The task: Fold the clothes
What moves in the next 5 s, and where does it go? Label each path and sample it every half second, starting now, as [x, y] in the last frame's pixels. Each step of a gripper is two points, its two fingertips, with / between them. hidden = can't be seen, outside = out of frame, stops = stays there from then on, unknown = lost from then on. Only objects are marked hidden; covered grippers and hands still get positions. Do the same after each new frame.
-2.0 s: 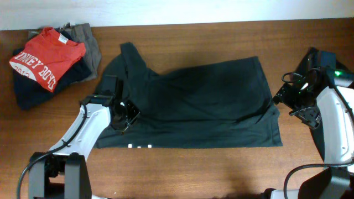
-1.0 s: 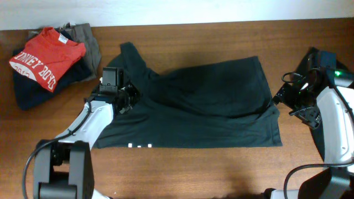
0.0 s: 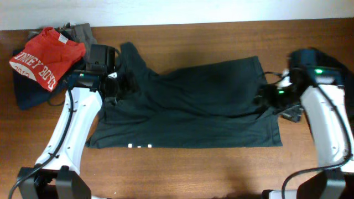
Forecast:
robot's left gripper: [108, 95]/[134, 85] [126, 113]/[126, 113] [127, 113]/[127, 113] [127, 108]/[127, 108] [118, 105]/[118, 105] [111, 99]/[111, 99] [146, 121]/[146, 121] [145, 127]/[145, 127] [125, 131]/[125, 131] [121, 132]/[121, 132] [120, 132]/[120, 132]
robot's right gripper: [253, 103]/[280, 115] [217, 124]/[217, 124] [212, 126]/[212, 126] [215, 121]/[215, 121] [226, 111]/[226, 111] [226, 101]/[244, 102] [239, 115]/[239, 115] [254, 118]/[256, 118] [251, 122]/[258, 124] [260, 118]/[265, 120] [232, 110]/[234, 110]

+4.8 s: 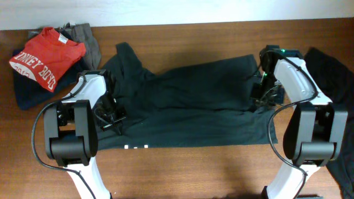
robot's left gripper: [120, 132]/[120, 132] [120, 132]/[120, 132] [119, 132]/[119, 132] [112, 132]/[112, 132] [104, 121]/[104, 121] [109, 116]/[109, 116] [107, 111]/[107, 111] [110, 84]/[131, 72] [128, 78]/[147, 67] [122, 79]/[140, 66] [124, 73]/[138, 63]
robot's right gripper: [259, 109]/[263, 110] [205, 117]/[207, 117] [214, 115]/[215, 115] [235, 116]/[235, 116] [245, 111]/[247, 111] [263, 106]/[266, 106] [273, 88]/[289, 94] [260, 60]/[284, 71] [250, 39]/[272, 45] [245, 42]/[266, 47] [245, 42]/[266, 47]

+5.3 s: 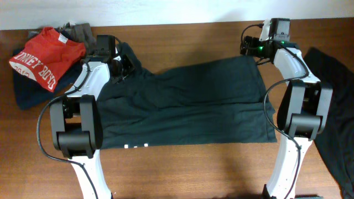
robot's left gripper: [127, 72]/[135, 66] [128, 73]/[131, 71] [129, 72]/[129, 72] [129, 72]/[129, 72] [129, 72]/[129, 72] [129, 70]/[129, 70] [127, 71]/[127, 71] [124, 77]/[124, 77] [127, 81]/[127, 81] [114, 84]/[114, 84] [103, 82]/[103, 82]
robot's right gripper: [240, 46]/[261, 50] [240, 49]/[260, 54] [240, 53]/[259, 57] [236, 58]/[250, 59] [246, 58]/[250, 59] [251, 59]/[251, 59] [255, 52]/[255, 52] [256, 57]/[256, 57] stops

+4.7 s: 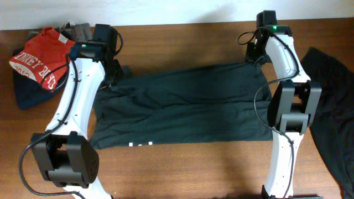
robot's left gripper: [106, 83]/[106, 83] [107, 83]/[107, 83] [111, 98]/[111, 98] [119, 105]/[131, 101] [116, 99]/[143, 90] [118, 102]/[144, 94] stops
robot's right gripper: [256, 60]/[257, 60] [257, 59]/[257, 59] [262, 62]/[265, 62] [251, 62]/[263, 64] [243, 50]/[256, 53] [234, 47]/[247, 49] [234, 54]/[245, 56] [234, 53]/[244, 55] [235, 54]/[245, 56] [238, 56]/[243, 57] [247, 56]/[248, 56]

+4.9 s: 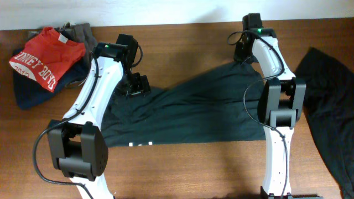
robot's right gripper: [245, 58]/[245, 58] [252, 59]/[252, 59] [255, 69]/[255, 69] [257, 78]/[257, 78] [261, 69]/[261, 69] [262, 93]/[262, 93] [274, 92]/[279, 93] [252, 93]/[267, 95] [246, 87]/[274, 92] [257, 83]/[274, 102] [257, 95]/[269, 113]

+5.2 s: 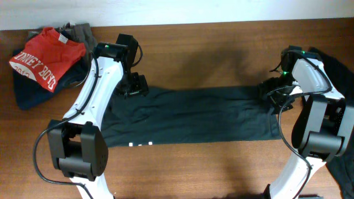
robot's left gripper: [114, 101]/[140, 94] [114, 101]/[140, 94] [114, 101]/[140, 94] [114, 101]/[140, 94] [114, 101]/[140, 94] [113, 99]/[139, 93] [91, 101]/[116, 90] stops
robot's right gripper: [261, 97]/[272, 114] [265, 100]/[272, 111] [268, 105]/[269, 106] [273, 114]/[273, 114] [284, 113]/[292, 120] [221, 103]/[244, 108] [194, 113]/[216, 101] [192, 113]/[203, 104] [193, 116]/[202, 109] [197, 112]/[197, 112] [198, 116]/[202, 112]

